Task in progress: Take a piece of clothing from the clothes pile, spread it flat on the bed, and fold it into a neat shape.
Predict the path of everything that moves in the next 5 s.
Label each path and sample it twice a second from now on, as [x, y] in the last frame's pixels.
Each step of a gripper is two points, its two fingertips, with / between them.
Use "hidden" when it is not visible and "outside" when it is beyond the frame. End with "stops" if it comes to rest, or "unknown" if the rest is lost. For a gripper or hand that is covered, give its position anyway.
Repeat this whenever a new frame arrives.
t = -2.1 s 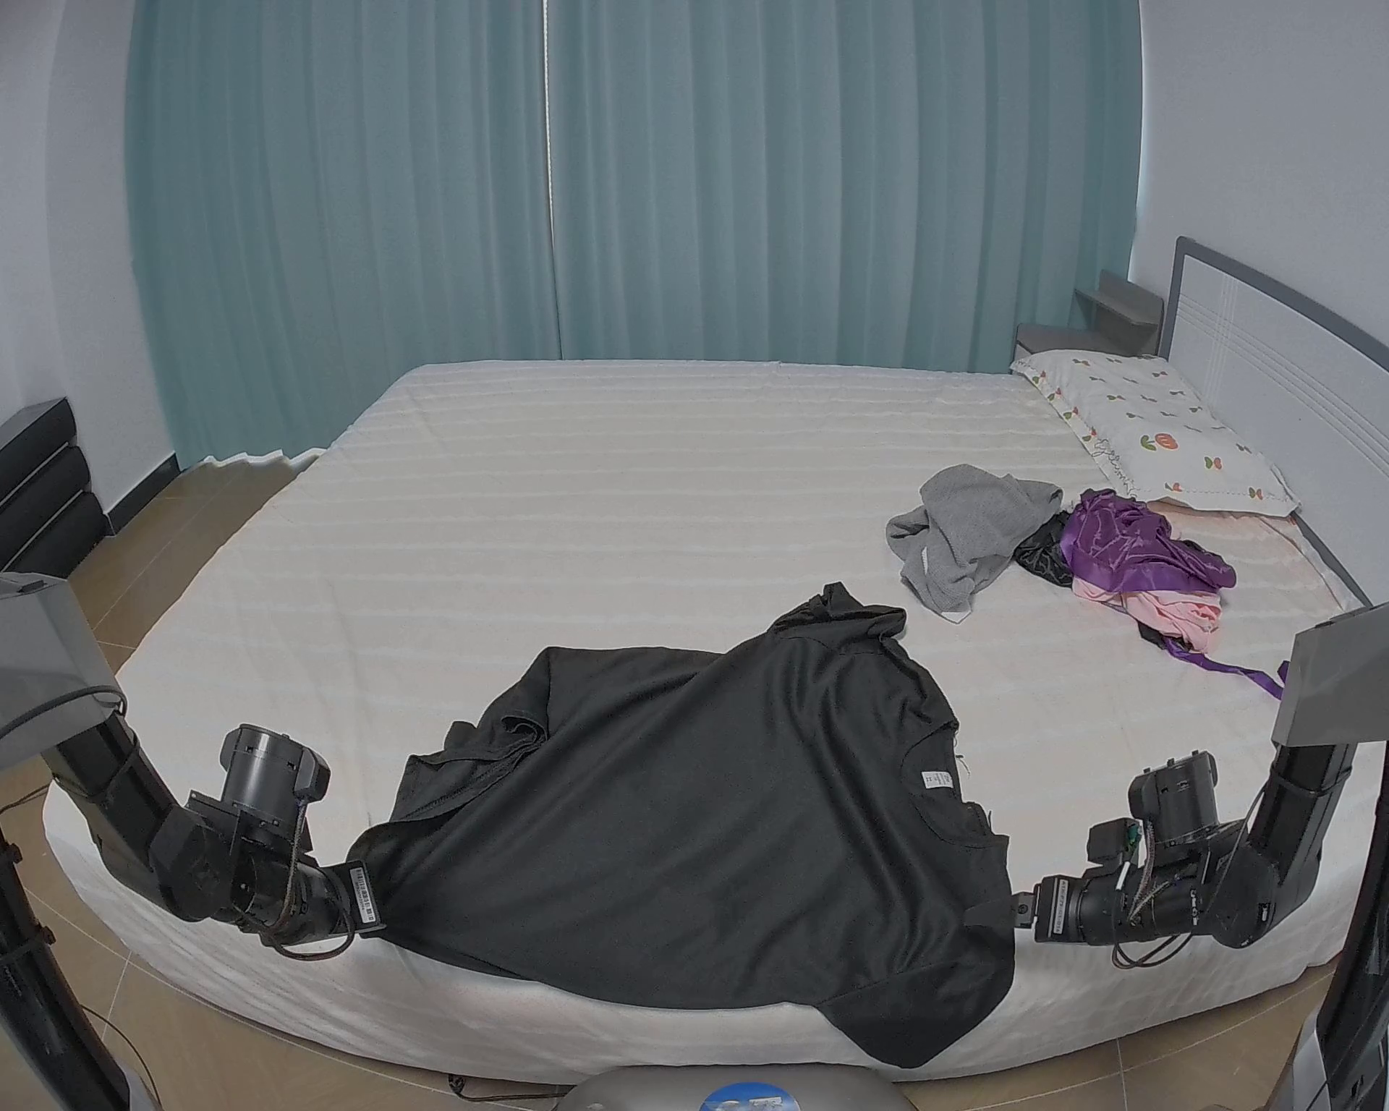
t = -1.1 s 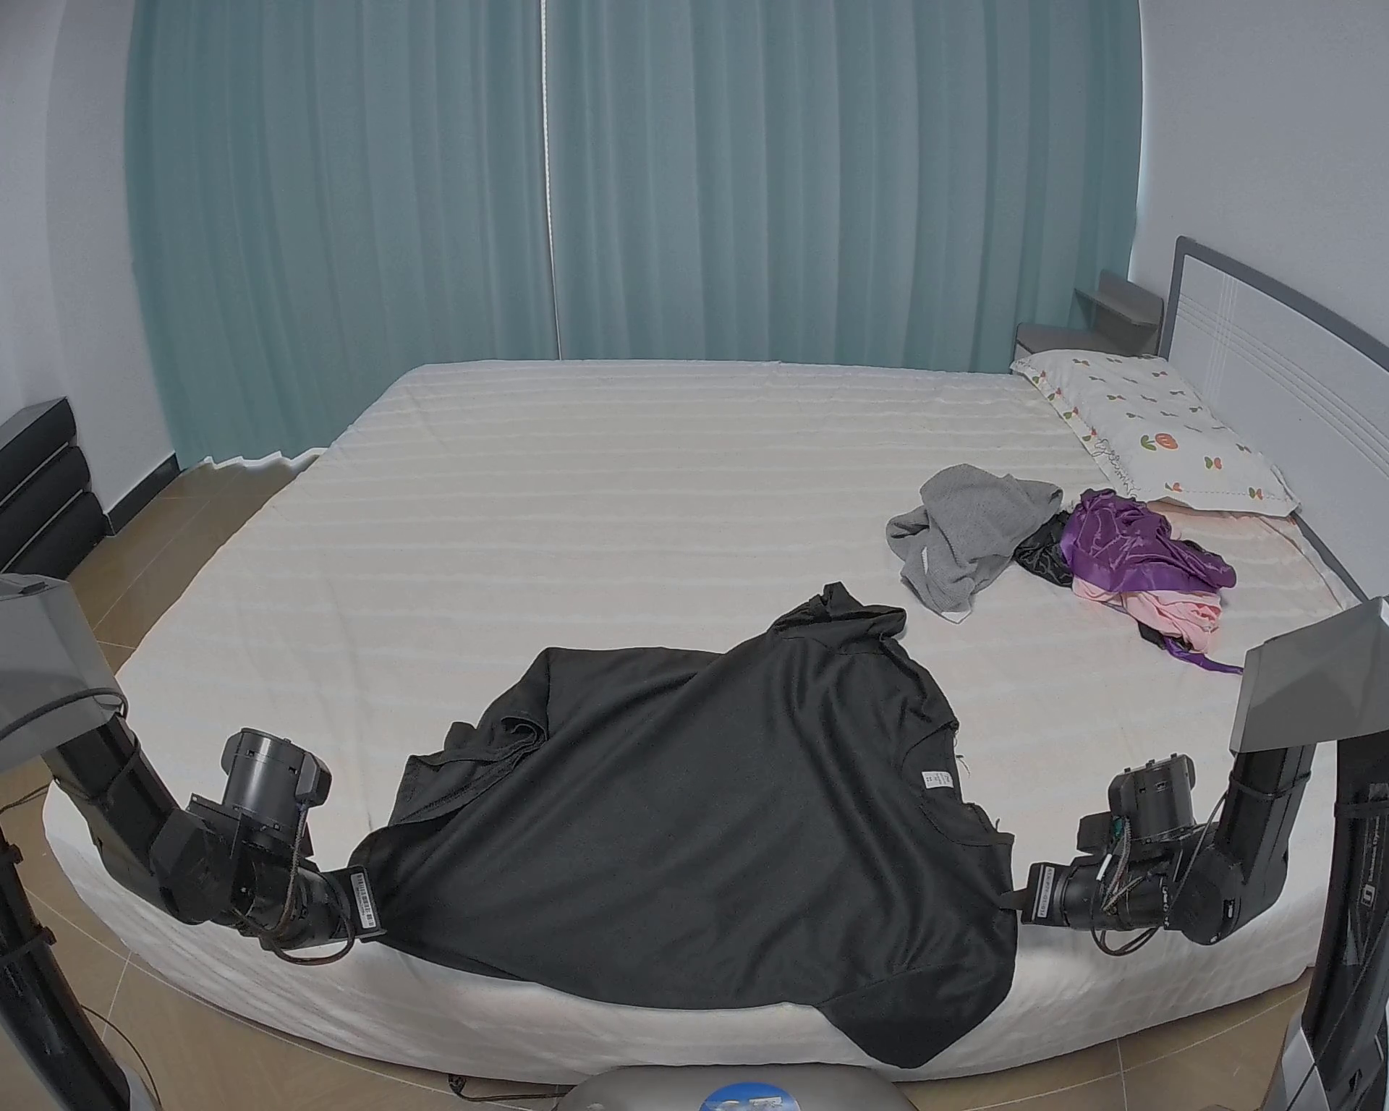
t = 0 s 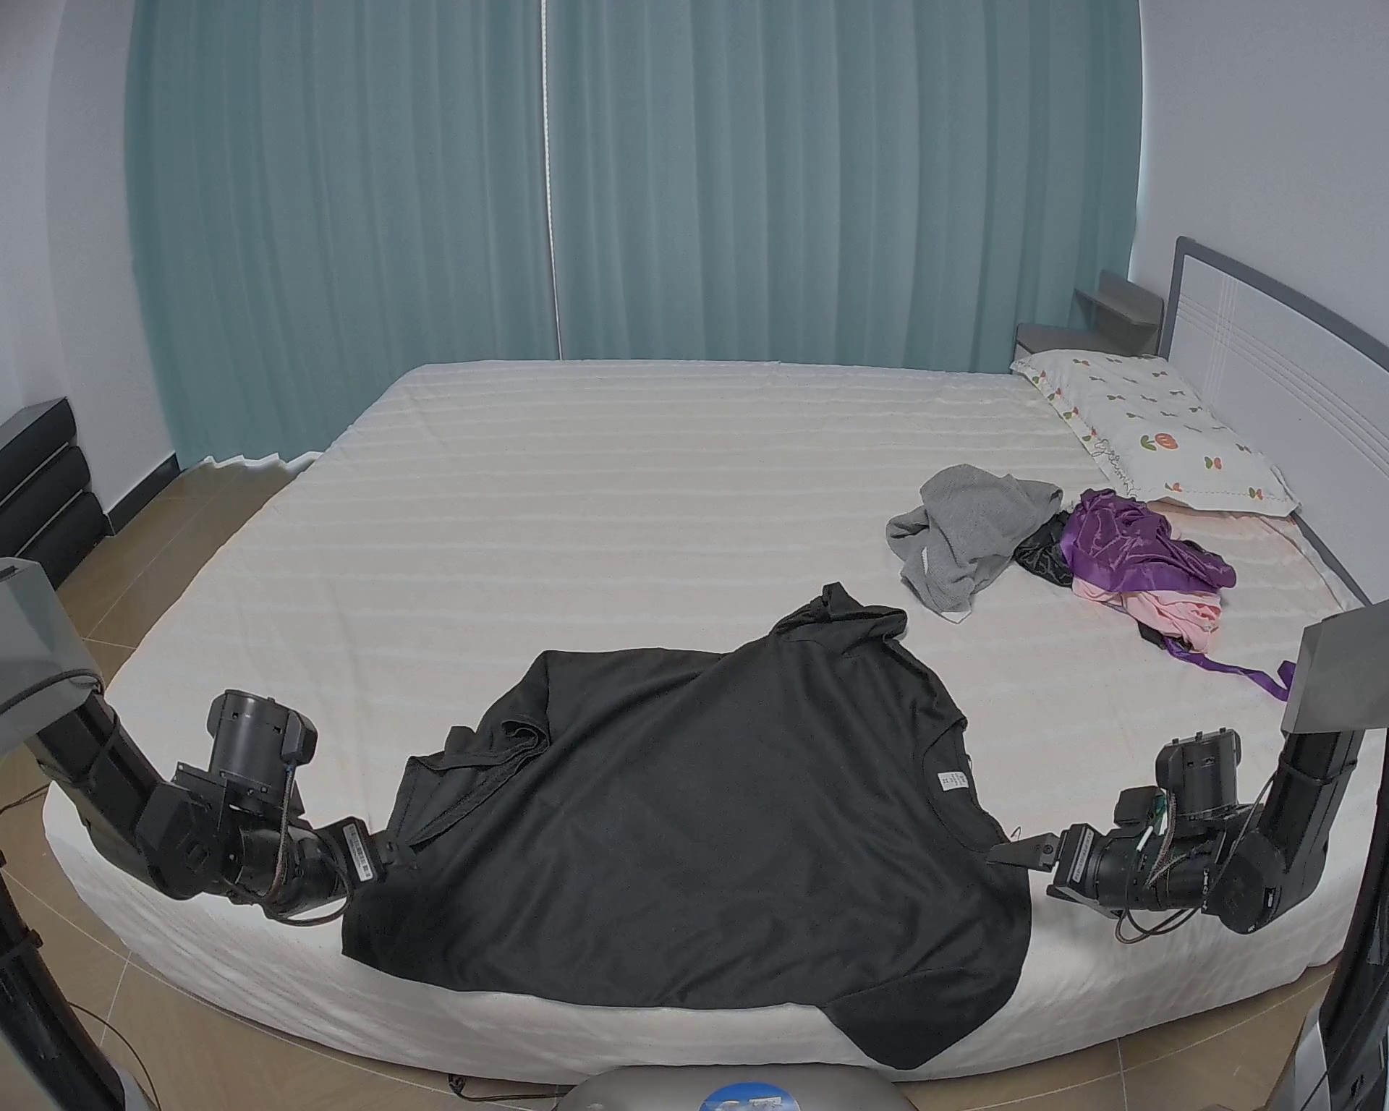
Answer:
black T-shirt: [723, 831] [726, 831] [764, 831] [775, 848] [777, 870] [777, 870] [777, 870] [777, 870] [777, 870] [771, 868] [753, 859]
robot's left gripper: [321, 895]/[411, 864] [324, 861]/[409, 818] [326, 857]/[409, 811] [338, 851]/[415, 794] [368, 809]/[445, 753] [489, 746]/[571, 697] [538, 736]/[621, 695] [548, 755]/[627, 710] [583, 741]/[588, 738] [528, 697]/[532, 695] [466, 640]/[469, 637]

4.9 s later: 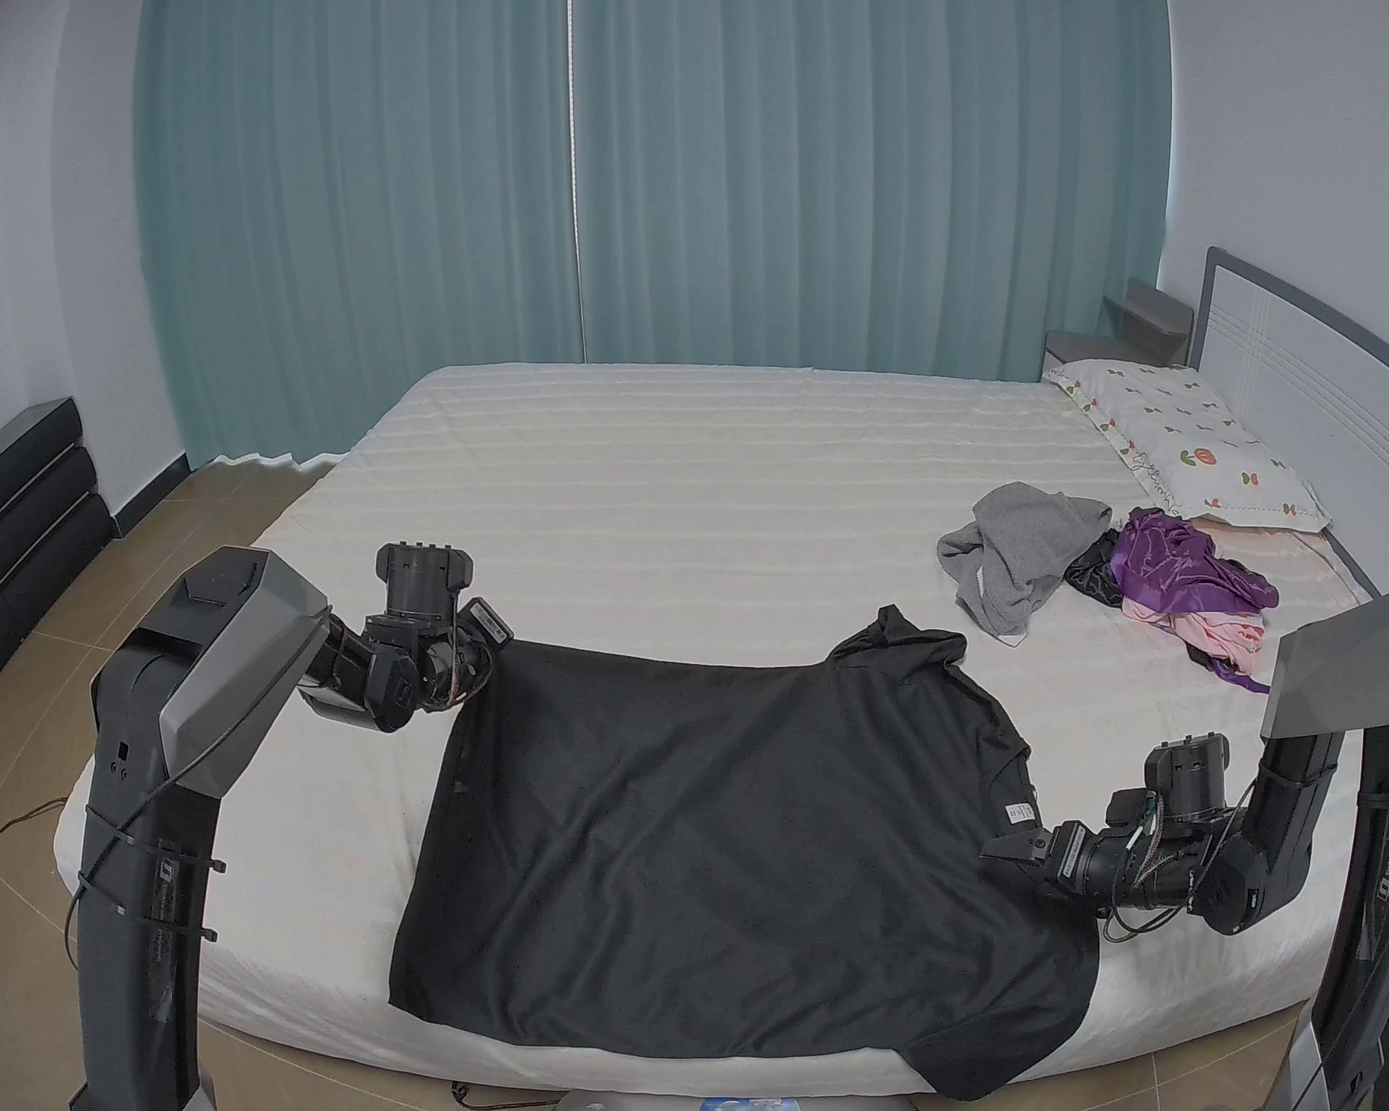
black T-shirt: [755, 859] [742, 857] [744, 860] [744, 861] [744, 861] [744, 861] [744, 861] [744, 861] [744, 858] [748, 822] [751, 807]
robot's left gripper: [479, 649]/[482, 645] [447, 641]/[450, 638] [448, 658]/[451, 655] [445, 669]/[448, 666] [445, 673]/[448, 670] [444, 670]/[448, 666] [440, 661]/[443, 658] [442, 664]/[446, 660] [442, 663]/[445, 659] [431, 640]/[434, 636] [429, 626]/[432, 623]
robot's right gripper: [987, 850]/[1041, 888] [986, 843]/[1040, 881] [976, 746]/[1034, 785] [935, 659]/[1001, 694] [920, 656]/[987, 686] [957, 629]/[961, 631] [970, 607]/[989, 619] [920, 650]/[985, 682] [949, 654]/[952, 656] [971, 568]/[974, 570] [994, 522]/[997, 524]

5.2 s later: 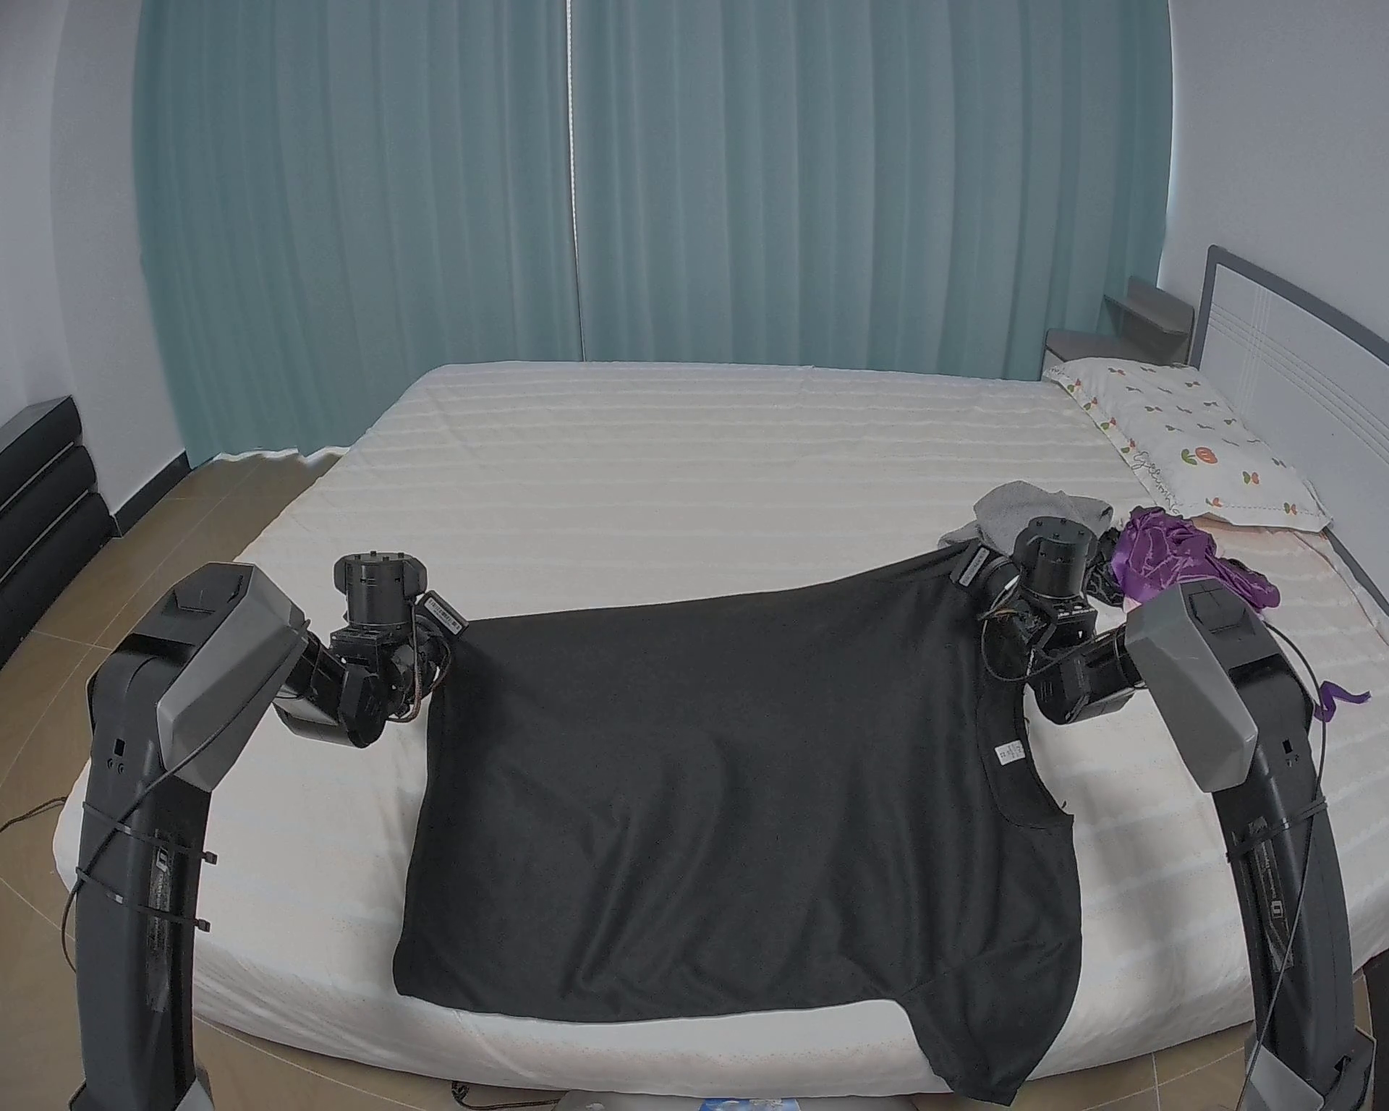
black T-shirt: [751, 812] [751, 835] [751, 835] [751, 835] [751, 835] [749, 819] [747, 798] [744, 777] [726, 780] [707, 783] [703, 783]
robot's left gripper: [434, 634]/[436, 630] [427, 675]/[464, 634] [416, 691]/[469, 631] [416, 718]/[474, 651] [415, 858]/[478, 787] [412, 894]/[476, 821] [416, 895]/[477, 819] [427, 892]/[489, 816] [386, 903]/[458, 846] [347, 938]/[426, 900] [343, 935]/[423, 906]
robot's right gripper: [983, 552]/[986, 554] [955, 600]/[998, 622] [968, 605]/[1029, 646] [996, 695]/[1056, 741] [1024, 820]/[1070, 869] [1014, 867]/[1062, 916] [1013, 870]/[1060, 918] [1008, 874]/[1057, 921] [1006, 877]/[1055, 924] stops

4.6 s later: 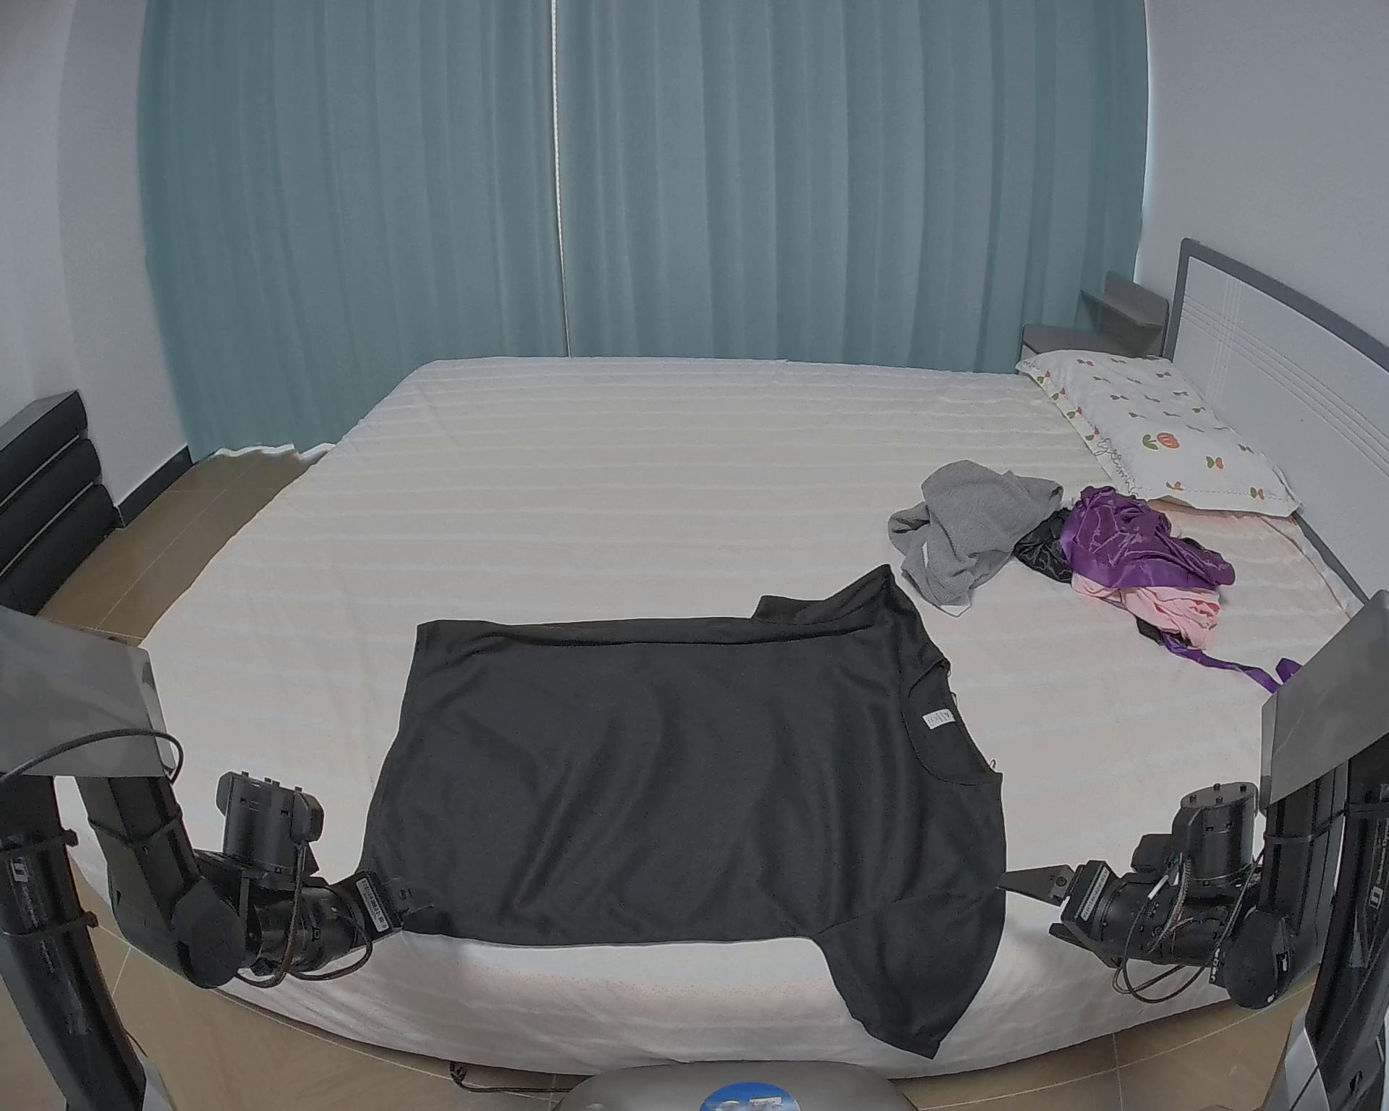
robot's left gripper: [346, 936]/[426, 900] [344, 937]/[416, 911] [371, 930]/[375, 928] [345, 924]/[382, 913] [348, 914]/[394, 897] [351, 903]/[356, 902] stops
robot's right gripper: [1005, 882]/[1054, 928] [1002, 885]/[1052, 930] [1001, 887]/[1051, 932] [994, 896]/[1046, 939] [993, 898]/[1045, 941] [992, 901]/[1046, 939] [970, 866]/[1029, 901] [986, 861]/[994, 865] [986, 808]/[989, 809] [962, 785]/[1002, 800] [957, 847]/[1022, 858]

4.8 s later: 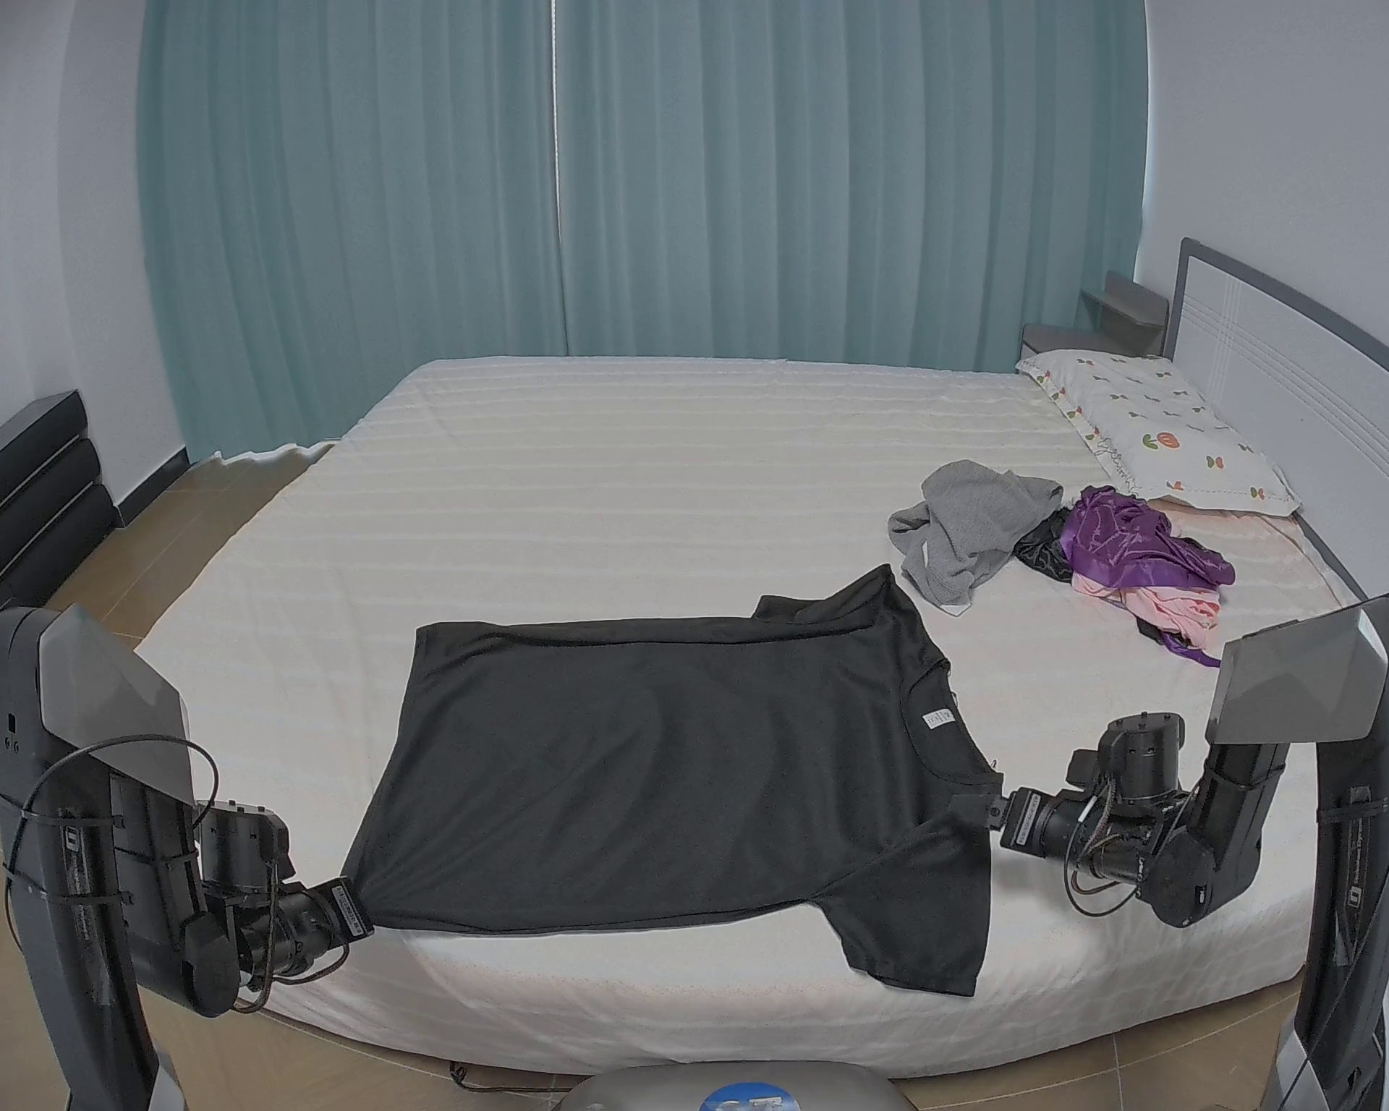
black T-shirt: [694, 770] [694, 770] [694, 770] [697, 772] [701, 780] [704, 800] [708, 832] [708, 864] [708, 876] [710, 855] [712, 834]
robot's left gripper: [352, 908]/[356, 906] [351, 907]/[356, 905] [351, 906]/[356, 904] [349, 905]/[353, 903] [339, 915]/[343, 914] [327, 920]/[332, 920] [318, 969]/[323, 970] [308, 996]/[313, 997] [293, 1018]/[298, 1020] [288, 957]/[293, 958] [307, 889]/[312, 889]
robot's right gripper: [956, 801]/[1022, 823] [940, 877]/[1006, 881] [928, 895]/[983, 896] [992, 891]/[995, 892] [1022, 914]/[1025, 914] [1033, 968]/[1037, 968] [1055, 998]/[1058, 997] [1073, 1028]/[1076, 1027] [1086, 1047]/[1089, 1045] [1083, 977]/[1086, 976] [1081, 910]/[1084, 910]

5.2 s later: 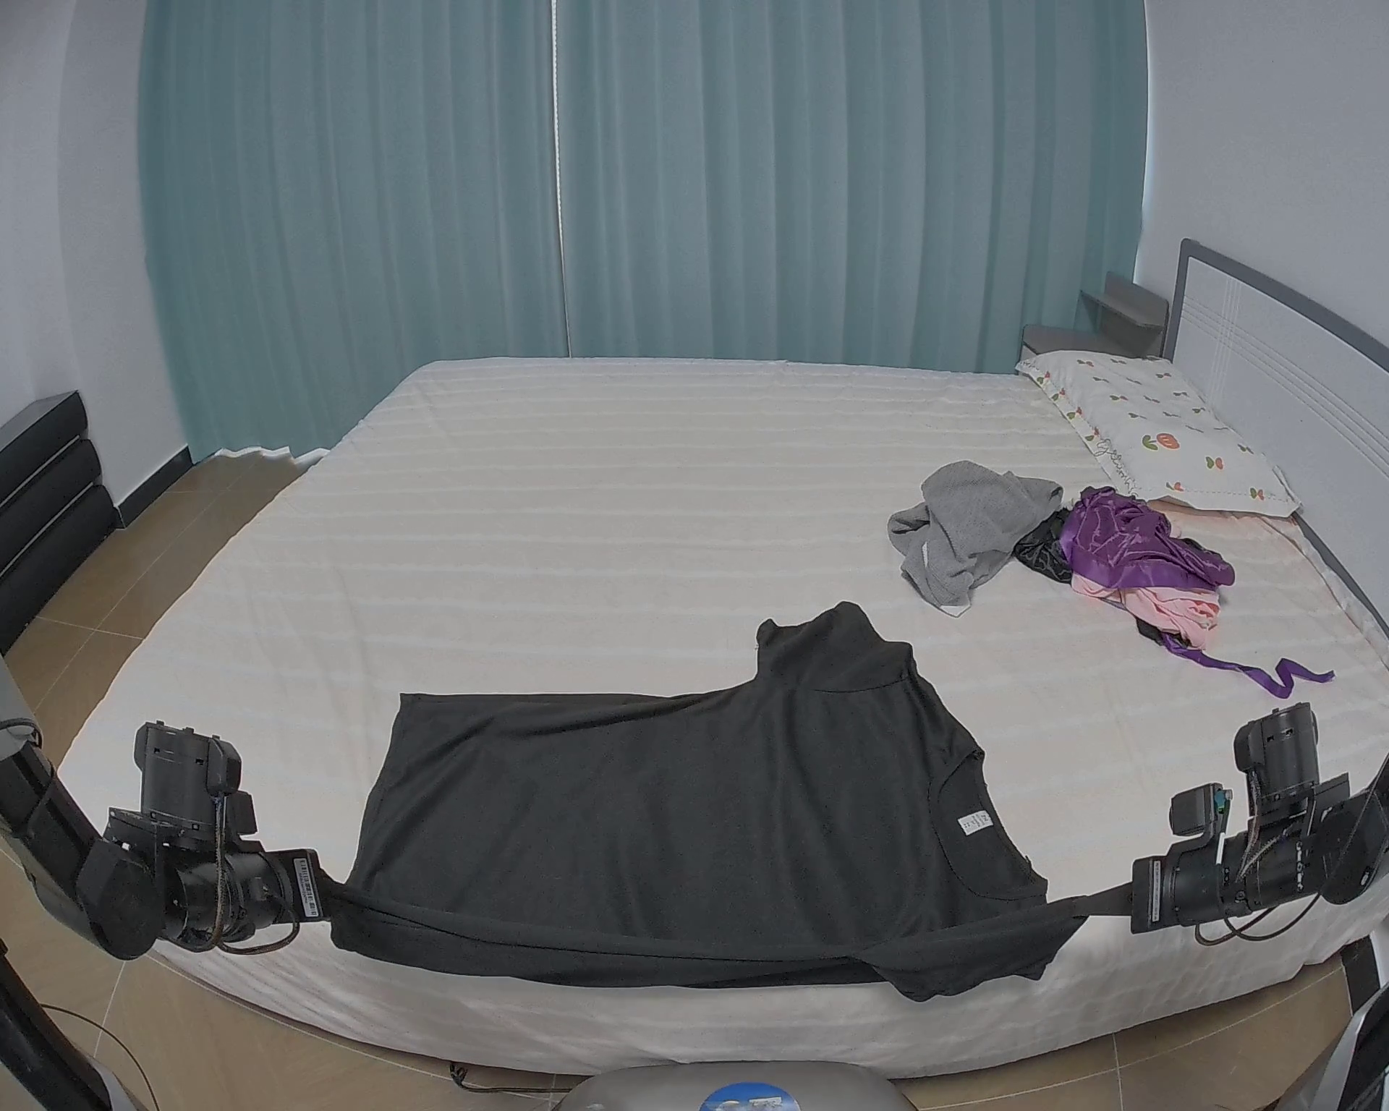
black T-shirt: [712, 831] [712, 833] [709, 830] [706, 829] [705, 829] [705, 829] [705, 829] [705, 841] [706, 859] [708, 892] [708, 892]
robot's left gripper: [308, 884]/[313, 884] [301, 892]/[306, 892] [312, 870]/[318, 869] [333, 850]/[338, 849] [353, 848]/[358, 847] [341, 857]/[397, 847] [310, 851]/[388, 822] [305, 868]/[373, 820] [309, 875]/[370, 818] [327, 924]/[395, 877] [362, 899]/[377, 890]
robot's right gripper: [1076, 908]/[1080, 907] [1081, 919]/[1084, 919] [1064, 879]/[1068, 880] [1038, 850]/[1041, 850] [1017, 850]/[1020, 850] [989, 850]/[1030, 860] [1018, 841]/[1076, 861] [1045, 825]/[1095, 848] [1033, 853]/[1079, 883] [1026, 865]/[1074, 894] [1020, 871]/[1068, 899]

